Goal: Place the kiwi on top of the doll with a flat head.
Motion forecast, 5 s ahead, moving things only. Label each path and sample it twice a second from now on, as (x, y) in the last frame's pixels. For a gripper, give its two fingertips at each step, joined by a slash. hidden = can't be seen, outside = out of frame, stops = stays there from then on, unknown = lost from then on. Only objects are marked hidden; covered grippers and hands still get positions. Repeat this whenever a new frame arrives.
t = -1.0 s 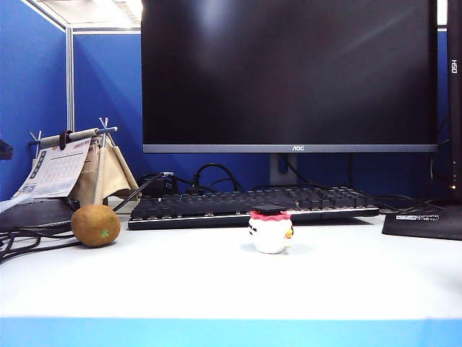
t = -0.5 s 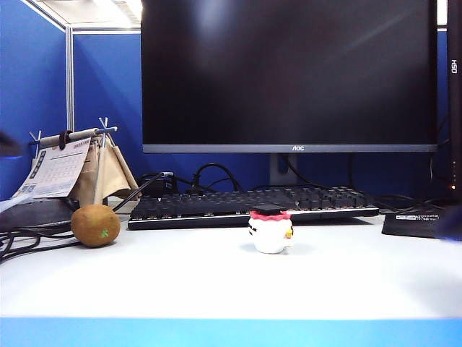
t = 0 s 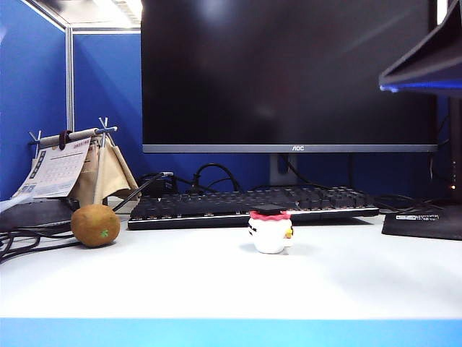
brown kiwi: (95, 226) (95, 226) (95, 226) (99, 225) (104, 224) (122, 217) (177, 181) (218, 116) (256, 174) (260, 178) (267, 182)
robot's left gripper: (2, 32)/(58, 7) (79, 137)/(138, 115) (84, 188)/(143, 177) (72, 220)/(134, 209) (67, 233)/(129, 221) (100, 234)/(131, 225) (185, 157)/(210, 154) (213, 96)/(235, 90) (248, 190)/(271, 190) (259, 179)/(282, 181) (258, 185)/(280, 187)
robot's right gripper: (383, 83)/(383, 83) (366, 77)/(366, 77) (354, 106)/(354, 106) (355, 108)/(355, 108) (357, 113)/(357, 113) (357, 116)/(357, 116) (353, 94)/(353, 94) (354, 94)/(354, 94) (365, 106)/(365, 106) (403, 58)/(403, 58) (404, 67)/(404, 67)

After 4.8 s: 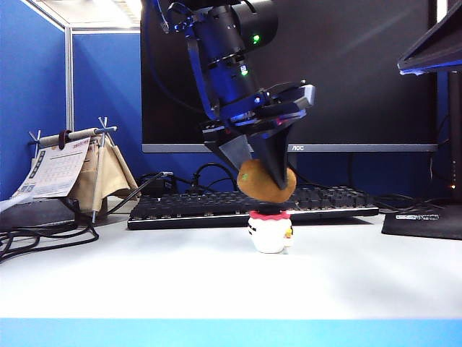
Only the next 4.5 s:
robot's left gripper: (259, 185)/(281, 187) (259, 190)/(281, 192) (255, 191)/(288, 193) (245, 190)/(289, 196) (244, 161)/(287, 165) (215, 22)/(216, 22) outside outside outside outside
robot's right gripper: (404, 67)/(404, 67) (404, 67)/(404, 67) (404, 67)/(404, 67) (404, 67)/(404, 67) (405, 67)/(405, 67) (407, 75)/(407, 75) (414, 88)/(414, 88) (430, 128)/(430, 128) (440, 178)/(440, 178) (437, 239)/(437, 239)

